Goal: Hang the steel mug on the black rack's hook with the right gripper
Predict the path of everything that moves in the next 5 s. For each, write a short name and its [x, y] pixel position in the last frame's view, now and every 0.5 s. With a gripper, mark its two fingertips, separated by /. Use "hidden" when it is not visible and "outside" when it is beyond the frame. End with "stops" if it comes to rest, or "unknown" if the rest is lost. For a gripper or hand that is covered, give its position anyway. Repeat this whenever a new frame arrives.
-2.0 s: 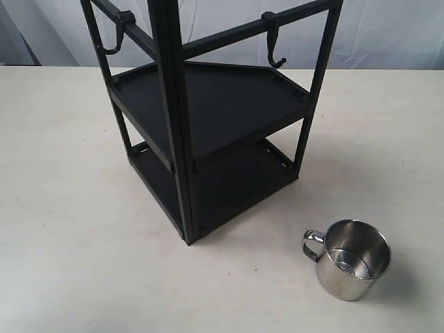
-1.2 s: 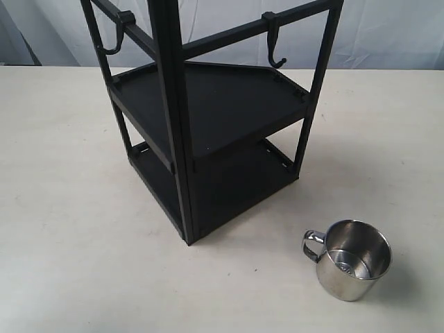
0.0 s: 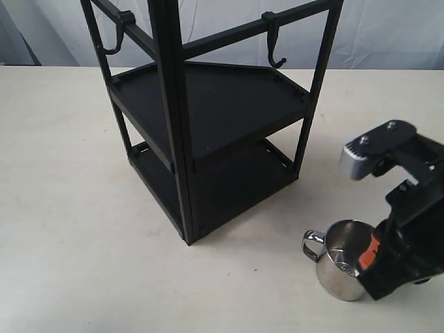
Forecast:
steel mug: [350, 259] [350, 259] [356, 259] [333, 215] [316, 159] [315, 147] [315, 118] [313, 100] [297, 107] [285, 112] [284, 101]
robot's right gripper: [363, 273]/[366, 270] [334, 281]/[355, 253] [333, 291]/[337, 286] [303, 228]/[306, 225] [308, 177]/[311, 174] [300, 164]/[301, 163] [297, 117]/[298, 115] [285, 125]/[286, 124] [279, 110]/[280, 110] [264, 125]/[265, 125] [270, 96]/[271, 96]

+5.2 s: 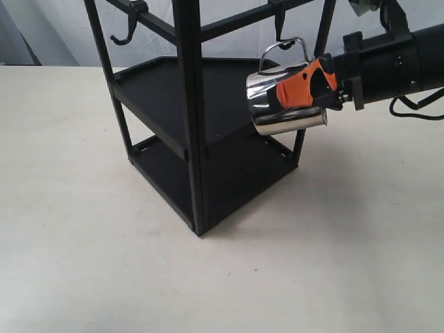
robot's right gripper: [269, 100]/[270, 101] [270, 115]/[271, 116] [270, 127]/[280, 126] [280, 132]/[293, 126] [283, 134]/[296, 126] [287, 131]/[300, 122] [308, 131]/[325, 118] [357, 123]/[358, 123] [396, 143]/[396, 143] [416, 155]/[416, 154] [417, 149]/[417, 148]

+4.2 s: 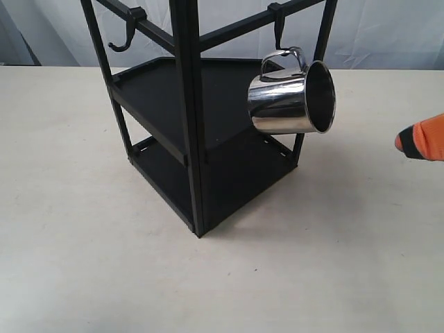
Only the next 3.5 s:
robot's right gripper: [407, 142]/[407, 142] [416, 162]/[416, 162] [426, 101]/[426, 101] outside outside outside stops

